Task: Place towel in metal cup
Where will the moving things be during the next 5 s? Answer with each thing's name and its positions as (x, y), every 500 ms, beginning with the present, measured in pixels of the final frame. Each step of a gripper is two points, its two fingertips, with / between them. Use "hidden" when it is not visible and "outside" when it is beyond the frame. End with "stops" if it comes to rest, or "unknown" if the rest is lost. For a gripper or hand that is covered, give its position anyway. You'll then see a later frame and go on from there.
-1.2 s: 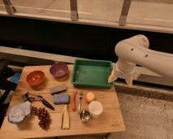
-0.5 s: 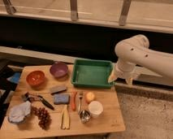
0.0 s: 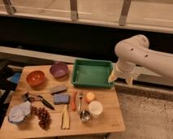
robot's right gripper: (112, 81)/(132, 86) (101, 79)/(121, 80) (79, 79)/(99, 78) (78, 79)/(97, 78) (64, 85)/(83, 82) (39, 96)/(59, 89) (33, 98)/(53, 91) (28, 100)/(48, 93) (17, 107)/(37, 99) (10, 112)/(31, 103) (11, 112)/(31, 103)

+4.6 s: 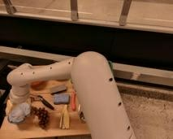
light blue towel: (20, 112) (20, 113) (20, 113) (22, 112) (23, 109) (29, 102) (48, 95) (66, 98) (84, 101) (87, 109) (85, 112)
robot's right gripper: (10, 112)/(31, 103) (12, 112)/(32, 103) (14, 114)/(32, 104) (20, 110)/(27, 107) (22, 107)/(24, 106) (28, 100)/(29, 99) (49, 90)/(50, 89) (68, 90)/(69, 90) (83, 97)/(85, 97) (91, 106)/(93, 106) (87, 109)/(88, 109)

